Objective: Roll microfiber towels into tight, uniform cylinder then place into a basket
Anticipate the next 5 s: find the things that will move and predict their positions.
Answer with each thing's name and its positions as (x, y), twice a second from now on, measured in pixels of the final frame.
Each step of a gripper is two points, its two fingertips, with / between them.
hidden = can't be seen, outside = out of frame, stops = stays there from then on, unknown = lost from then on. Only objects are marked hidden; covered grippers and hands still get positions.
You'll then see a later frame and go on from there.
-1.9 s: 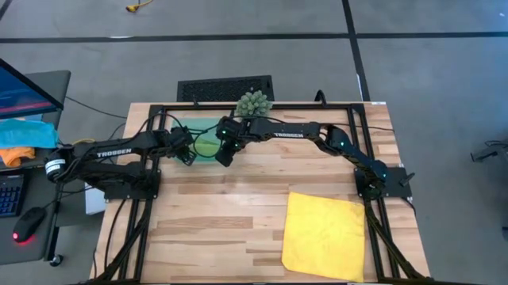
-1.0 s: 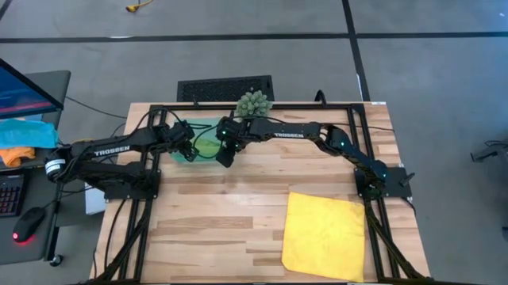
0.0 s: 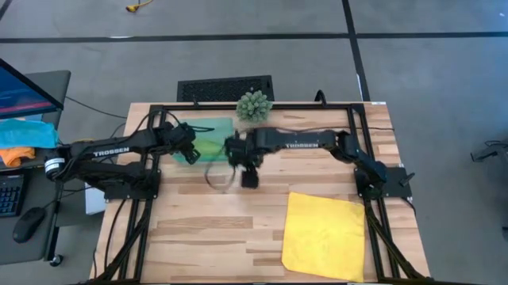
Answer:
yellow microfiber towel: (325, 236) (325, 236) (325, 236) (325, 236) (325, 236) (325, 236) (321, 233) (317, 230) (313, 226) stops
robot's left gripper: (187, 140)/(191, 144) (205, 150)/(208, 156) (215, 164)/(217, 171) (225, 168)/(226, 175) stops
robot's right gripper: (245, 176)/(246, 165) (267, 206)/(264, 194) (274, 202)/(272, 190) (286, 201)/(284, 189) (295, 205)/(299, 193) (292, 207)/(296, 196) (288, 202)/(292, 196) (269, 187)/(269, 186) (277, 195)/(277, 195) (311, 221)/(311, 221) (325, 225)/(325, 225)

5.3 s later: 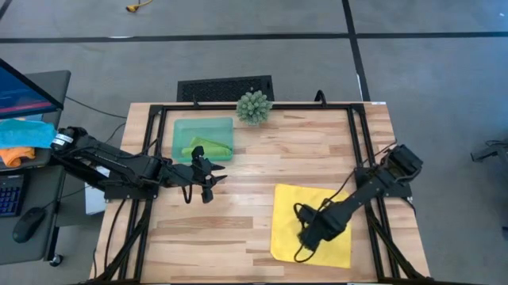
yellow microfiber towel: (312, 226) (312, 226) (312, 226) (312, 226) (298, 213) (280, 198) (276, 192) stops
robot's left gripper: (225, 168)/(227, 175) (225, 168)/(227, 175) (225, 168)/(227, 175) (225, 168)/(227, 175) (226, 168)/(227, 175) (225, 168)/(227, 175) (226, 172)/(228, 179) (226, 172)/(227, 179) (221, 176)/(221, 189) (228, 186)/(225, 197) (234, 184)/(232, 195)
robot's right gripper: (314, 225)/(315, 225) (296, 218)/(296, 217) (292, 219)/(292, 218) (294, 222)/(294, 222) (284, 215)/(285, 214) (264, 188)/(264, 188) (261, 179)/(262, 179) (269, 211)/(269, 211) (276, 233)/(277, 231) (275, 240)/(276, 229) (278, 245)/(278, 231)

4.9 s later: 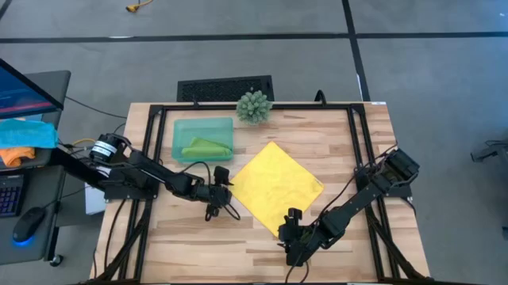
yellow microfiber towel: (275, 189) (276, 189) (276, 188) (273, 194) (270, 200) stops
robot's left gripper: (234, 184)/(231, 196) (235, 185)/(234, 191) (234, 191)/(234, 191) (232, 194)/(232, 194) (229, 207)/(229, 207) (224, 207)/(224, 207) (236, 179)/(236, 179) (243, 171)/(243, 171) (245, 173)/(245, 174) (243, 168)/(243, 176) (245, 185)/(245, 194)
robot's right gripper: (277, 245)/(278, 231) (278, 247)/(278, 233) (279, 234)/(280, 227) (283, 236)/(283, 235) (282, 245)/(282, 244) (280, 253)/(280, 253) (295, 228)/(295, 228) (300, 216)/(300, 216) (299, 217)/(299, 217) (297, 214)/(300, 210) (311, 218)/(316, 210)

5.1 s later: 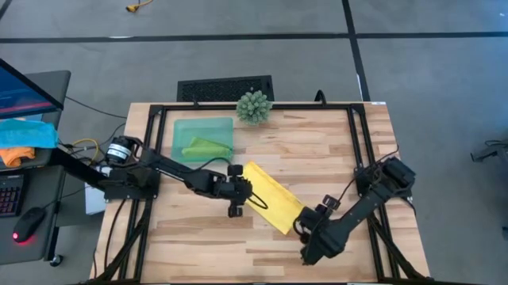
yellow microfiber towel: (268, 197) (268, 197) (268, 197) (268, 197) (268, 197) (273, 198) (277, 215) (277, 222) stops
robot's left gripper: (248, 187)/(248, 195) (245, 184)/(246, 193) (230, 175)/(232, 184) (225, 173)/(227, 182) (225, 174)/(228, 182) (225, 174)/(228, 183) (225, 174)/(228, 183) (225, 174)/(228, 183) (229, 184)/(230, 192) (251, 201)/(249, 209) (259, 194)/(257, 202)
robot's right gripper: (312, 216)/(316, 208) (299, 199)/(302, 194) (274, 183)/(275, 180) (254, 179)/(254, 176) (253, 178)/(254, 175) (271, 176)/(272, 173) (283, 196)/(285, 194) (274, 193)/(276, 191) (290, 183)/(292, 181) (308, 184)/(310, 181) (309, 184)/(311, 182)

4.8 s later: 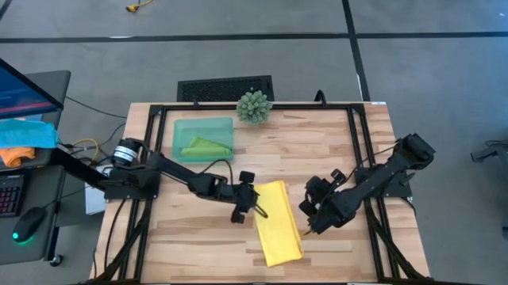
yellow microfiber towel: (276, 222) (276, 222) (270, 202) (269, 201) (268, 200) (268, 200) (268, 200) (269, 200) (269, 200) (272, 199) (278, 209)
robot's left gripper: (259, 196)/(257, 204) (257, 192)/(256, 200) (255, 172)/(254, 179) (254, 173)/(253, 181) (249, 210)/(246, 218) (251, 224)/(248, 232) (253, 229)/(249, 237) (258, 232)/(254, 240) (261, 230)/(257, 237) (258, 229)/(258, 229) (256, 227)/(256, 227)
robot's right gripper: (312, 184)/(314, 182) (308, 183)/(310, 181) (308, 183)/(310, 181) (308, 184)/(310, 182) (297, 205)/(298, 202) (289, 232)/(289, 228) (287, 242)/(286, 230) (286, 238)/(284, 225) (287, 237)/(285, 225) (285, 234)/(285, 229) (283, 245)/(282, 245)

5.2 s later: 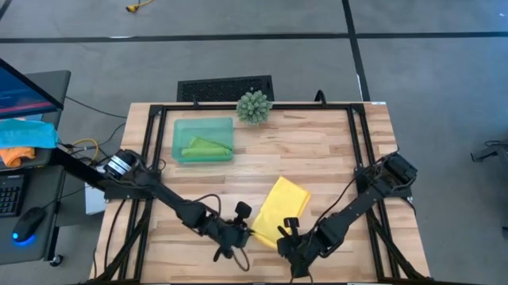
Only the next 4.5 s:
yellow microfiber towel: (280, 215) (277, 208) (278, 205) (280, 205) (280, 203) (282, 201) (282, 200) (281, 198) stops
robot's left gripper: (254, 232)/(254, 232) (258, 223)/(258, 223) (264, 193)/(264, 193) (267, 186)/(267, 186) (266, 184)/(266, 185) (263, 181)/(263, 188) (263, 202)/(261, 209) (262, 203)/(261, 211) (257, 206)/(255, 214) (259, 207)/(258, 215)
robot's right gripper: (281, 251)/(281, 250) (285, 242)/(285, 242) (291, 219)/(292, 218) (296, 208)/(296, 207) (296, 203)/(297, 202) (298, 203)/(300, 200) (294, 199)/(295, 196) (291, 192)/(293, 190) (291, 190)/(291, 190) (289, 185)/(289, 185)

